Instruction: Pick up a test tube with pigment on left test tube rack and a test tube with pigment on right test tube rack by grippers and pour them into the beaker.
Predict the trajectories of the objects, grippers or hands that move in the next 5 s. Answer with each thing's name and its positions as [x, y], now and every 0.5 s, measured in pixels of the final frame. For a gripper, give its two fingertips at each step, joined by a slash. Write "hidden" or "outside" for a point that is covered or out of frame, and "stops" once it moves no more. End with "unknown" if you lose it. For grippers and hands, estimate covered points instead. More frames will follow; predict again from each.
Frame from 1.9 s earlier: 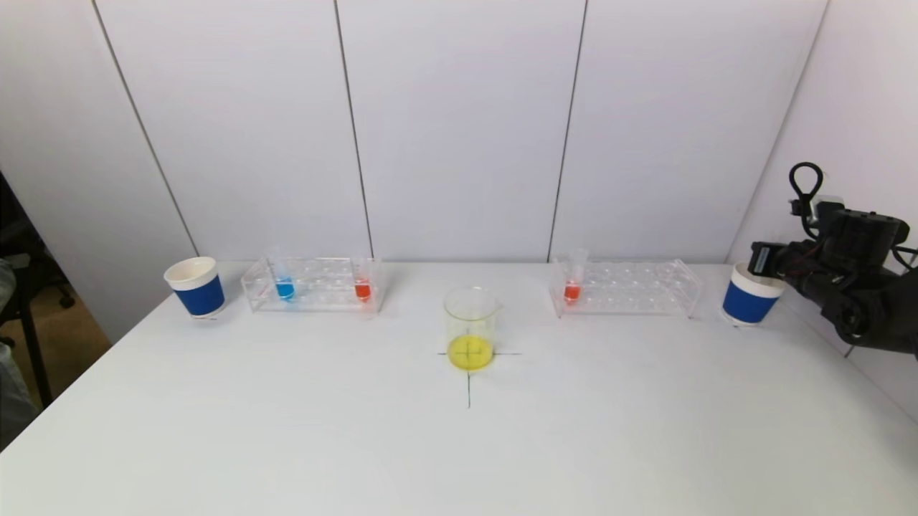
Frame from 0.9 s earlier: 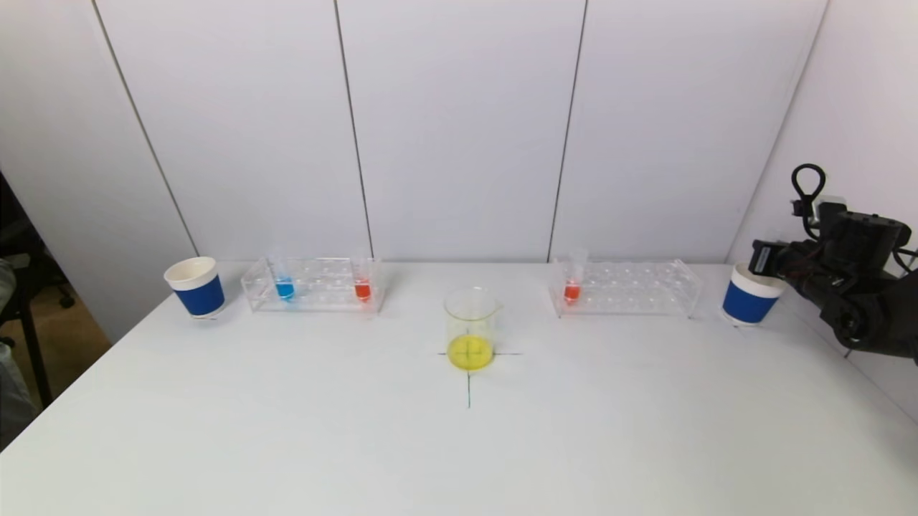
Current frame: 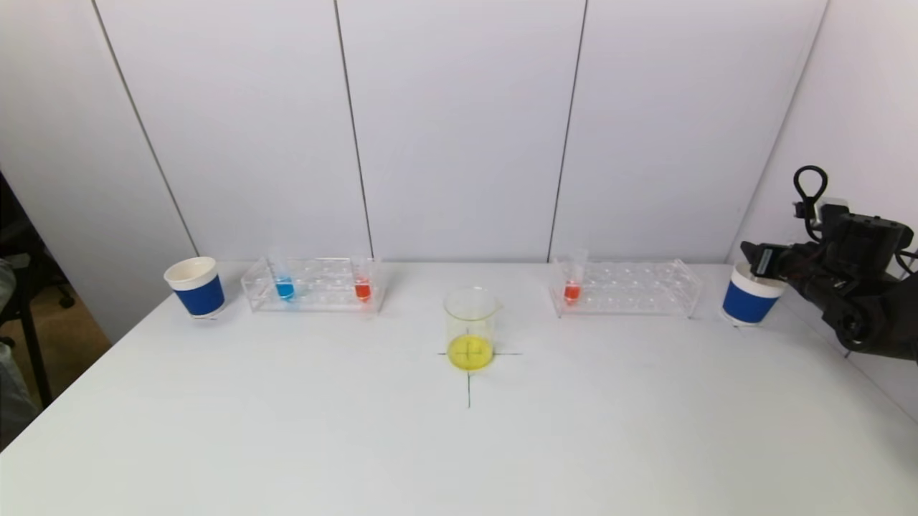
robot's right gripper: [751, 239]/[796, 246] [744, 236]/[809, 246] [750, 226]/[821, 235] [752, 225]/[834, 231] [839, 257]/outside outside outside outside outside stops

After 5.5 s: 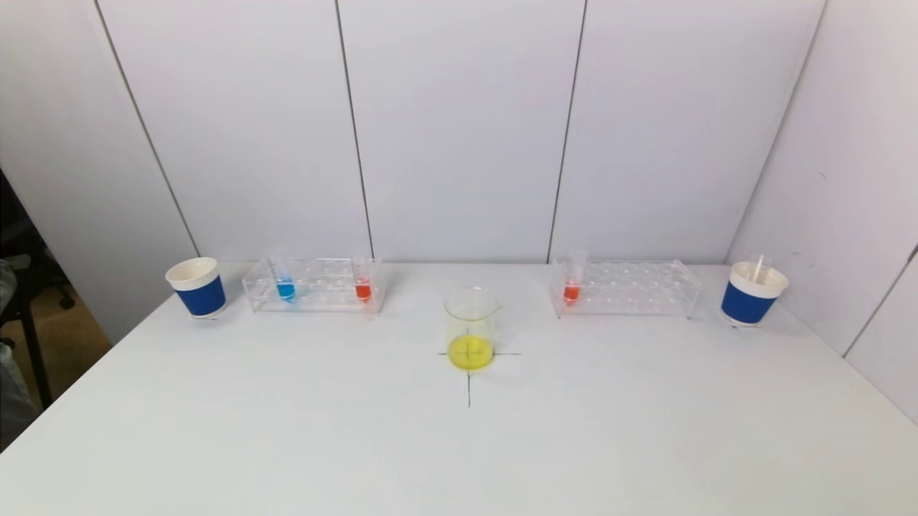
robot's left gripper: outside outside outside/[48, 325] [85, 254]/[178, 266] [201, 250]/[285, 258] [273, 260]/[345, 268] [294, 270]/[360, 271] [309, 280]/[372, 281] [317, 276]/[378, 276] [314, 273]/[372, 271] [316, 270]/[373, 268]

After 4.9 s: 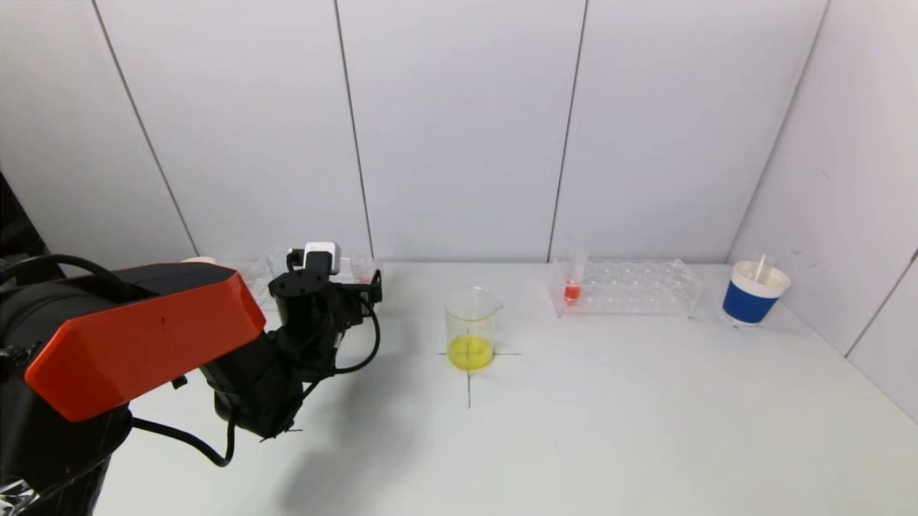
robot's left gripper: [315, 270]/[373, 268] [318, 269]/[375, 267] [323, 264]/[379, 263] [327, 261]/[382, 259] [329, 260]/[383, 259] [332, 257]/[385, 257] [331, 256]/[385, 255] [333, 257]/[386, 257] [333, 257]/[386, 257] [333, 256]/[386, 256] [340, 255]/[379, 255]

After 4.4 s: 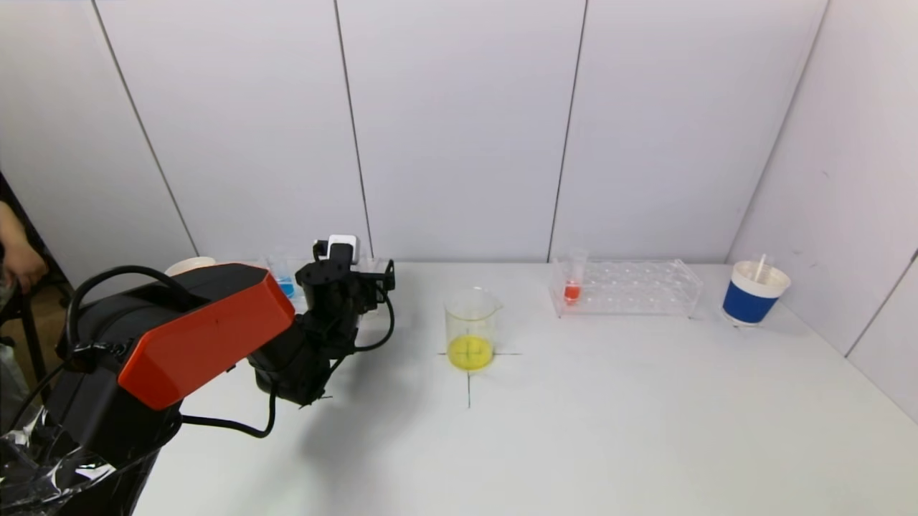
test tube with red pigment: [361, 278] [361, 278] [361, 278] [361, 278] [360, 273] [360, 251] [366, 214] [371, 177] [415, 163] [441, 181] [445, 206]
robot's left gripper: [333, 257]/[386, 257] [337, 255]/[383, 255] [353, 255]/[366, 255] [353, 255]/[366, 255] [352, 251]/[365, 251] [348, 234]/[361, 234] [345, 204]/[359, 205] [366, 149]/[382, 151] [426, 125]/[441, 131] [465, 155]/[476, 167] [467, 189]/[474, 204]

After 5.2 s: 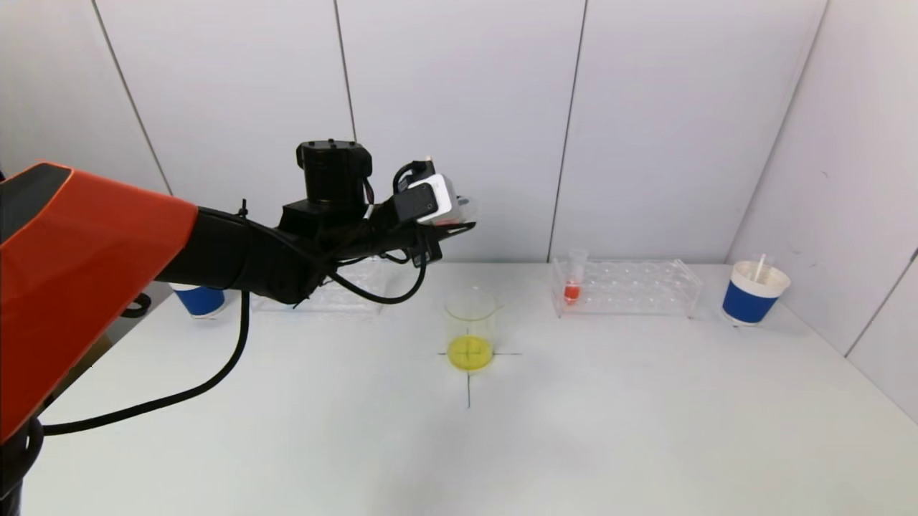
test tube with red pigment: [445, 215] [444, 224] [443, 233] [442, 241] [444, 246] [449, 250] stops
robot's left gripper: [466, 196]/[471, 212] [464, 215]/[466, 231] [460, 208]/[462, 224] [463, 226]/[463, 240] [464, 229]/[464, 243] [468, 235]/[468, 249] stops

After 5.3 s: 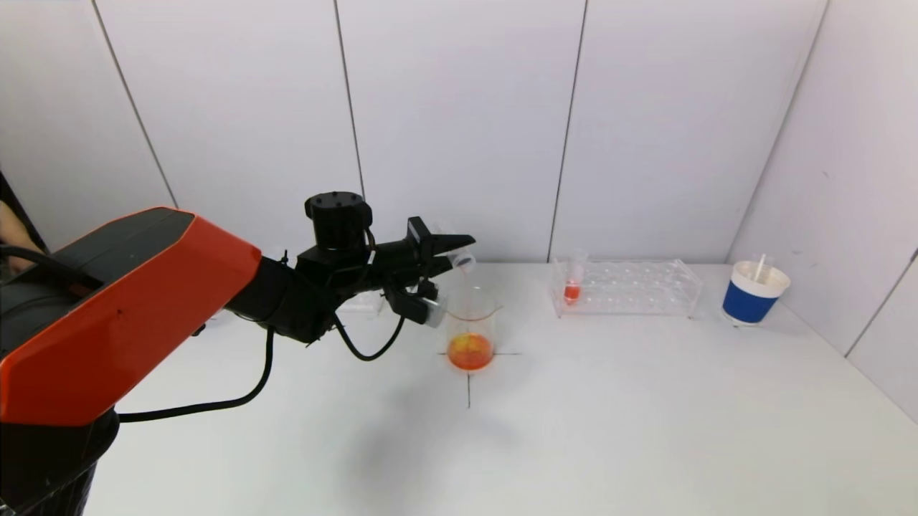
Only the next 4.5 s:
test tube with red pigment: [452, 248] [452, 247] [452, 247] [443, 226] [420, 199] [369, 171] [287, 136] [179, 133] [131, 169] [131, 201]
robot's left gripper: [471, 235]/[469, 247] [473, 234]/[470, 245] [472, 233]/[469, 245] [463, 207]/[464, 222] [430, 173]/[439, 186] [375, 145]/[390, 154] [282, 96]/[302, 101] [146, 93]/[169, 95] [101, 140]/[124, 138] [104, 175]/[124, 172]

